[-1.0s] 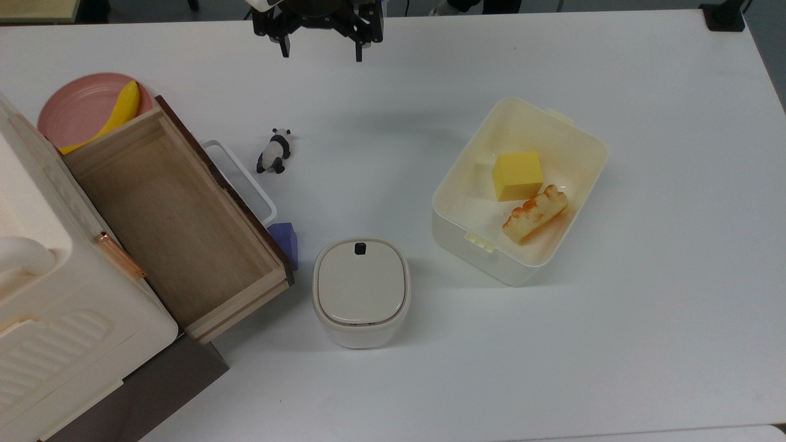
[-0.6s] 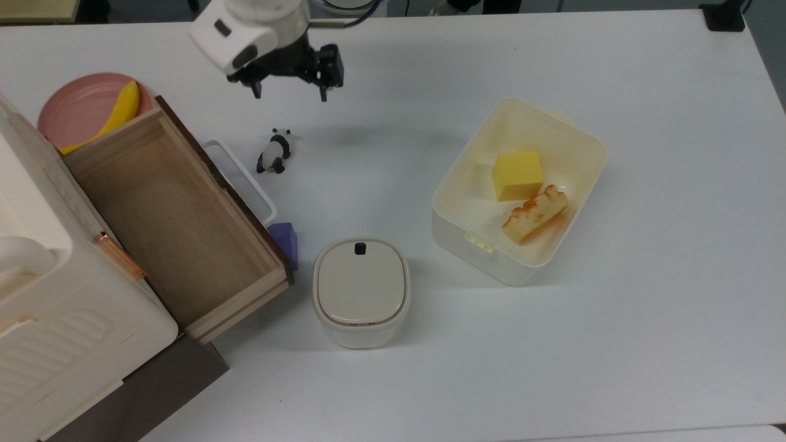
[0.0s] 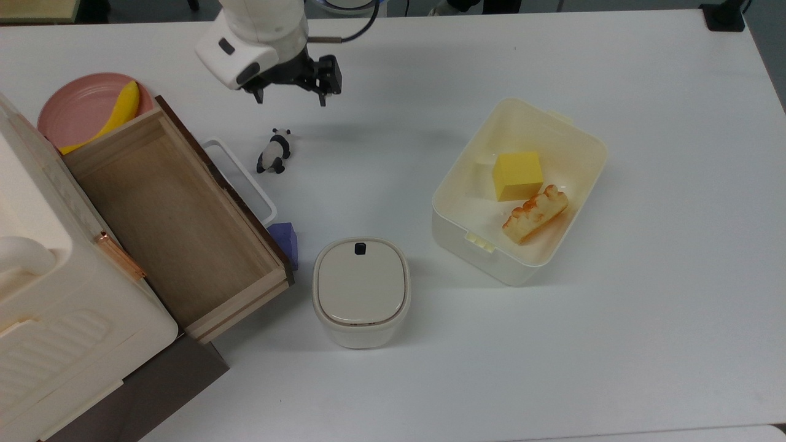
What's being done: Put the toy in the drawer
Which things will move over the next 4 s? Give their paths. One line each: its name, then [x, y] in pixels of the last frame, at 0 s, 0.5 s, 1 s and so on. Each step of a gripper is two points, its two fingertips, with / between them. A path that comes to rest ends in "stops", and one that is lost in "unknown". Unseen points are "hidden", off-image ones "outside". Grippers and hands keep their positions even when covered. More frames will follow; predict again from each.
panda toy: [275, 151] [275, 151] [275, 150] [268, 136] [232, 95] [164, 172] [161, 213] stops
gripper: [263, 98]/[321, 100] [257, 127]/[310, 131] [258, 139]/[299, 142] [274, 123]/[296, 124] [248, 75]/[277, 74] [149, 171]/[174, 175] [155, 192]/[186, 197] [137, 153]/[202, 164] [239, 51]/[308, 56]

